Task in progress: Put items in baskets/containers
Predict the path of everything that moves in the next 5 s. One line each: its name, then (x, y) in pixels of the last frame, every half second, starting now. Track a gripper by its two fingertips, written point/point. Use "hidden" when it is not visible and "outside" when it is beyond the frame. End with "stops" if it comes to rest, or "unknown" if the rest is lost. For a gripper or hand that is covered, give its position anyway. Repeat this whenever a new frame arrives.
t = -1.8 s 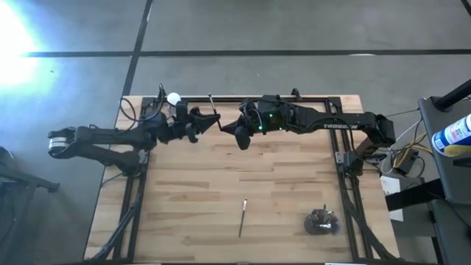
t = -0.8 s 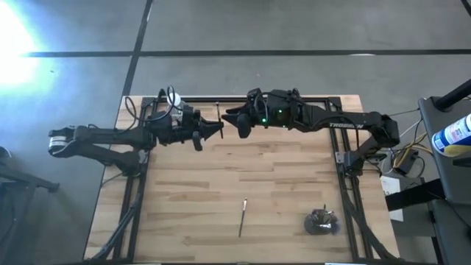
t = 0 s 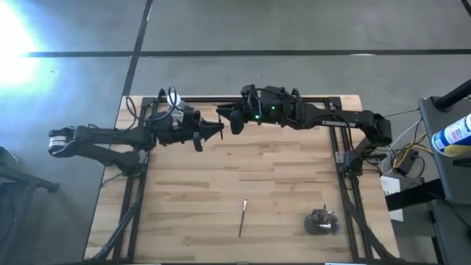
thin black paintbrush: (220, 122) (220, 124) (224, 122) (246, 136) (275, 166) (299, 191) (312, 206) (316, 213) (316, 216) stops
robot's left gripper: (224, 126)/(224, 126) (224, 127)/(224, 127) (223, 127)/(224, 129) (223, 128)/(224, 131) (223, 128)/(224, 132) (223, 129)/(224, 132) (223, 129)/(224, 133) (223, 131)/(224, 133) (223, 130)/(224, 133) (222, 133)/(223, 136) (207, 129)/(207, 129)
robot's right gripper: (218, 110)/(220, 107) (214, 113)/(215, 112) (218, 111)/(218, 111) (238, 128)/(238, 128) (268, 155)/(268, 155) (291, 185)/(291, 184) (307, 199)/(307, 198) (306, 208)/(307, 208) (307, 213)/(308, 210) (307, 212)/(307, 212) (285, 186)/(285, 186)

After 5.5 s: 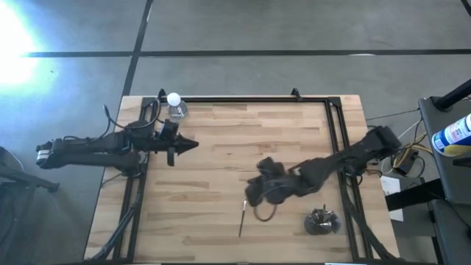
thin black paintbrush: (243, 217) (243, 217) (243, 217) (242, 217) (251, 208) (269, 193) (302, 190) (316, 205) (320, 213) (322, 217) (323, 218)
robot's left gripper: (198, 144)/(198, 144) (194, 150)/(194, 150) (194, 152)/(194, 152) (194, 153)/(194, 153) (194, 153)/(194, 153) (195, 150)/(195, 150) (194, 144)/(194, 144) stops
robot's right gripper: (250, 181)/(250, 181) (240, 201)/(242, 200) (242, 199)/(249, 199) (243, 199)/(245, 199) (241, 194)/(242, 194) (261, 174)/(261, 173) (292, 180)/(292, 180) (312, 195)/(312, 195) (310, 205)/(310, 205) (313, 215)/(314, 212) (317, 213)/(317, 210)

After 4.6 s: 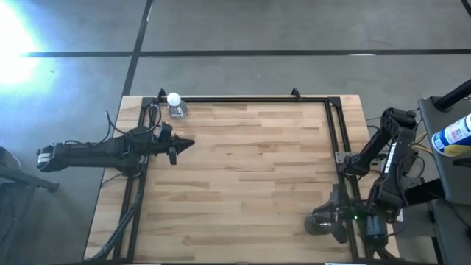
robot's left gripper: (194, 142)/(194, 142) (194, 142)/(194, 142) (194, 141)/(194, 141) (193, 136)/(193, 136) (191, 143)/(191, 143) (190, 149)/(190, 149) (190, 150)/(190, 150) (190, 155)/(190, 155) stops
robot's right gripper: (314, 216)/(314, 211) (315, 205)/(315, 204) (290, 174)/(290, 174) (283, 150)/(283, 150) (296, 141)/(296, 141) (300, 145)/(300, 145) (297, 146)/(297, 146) stops

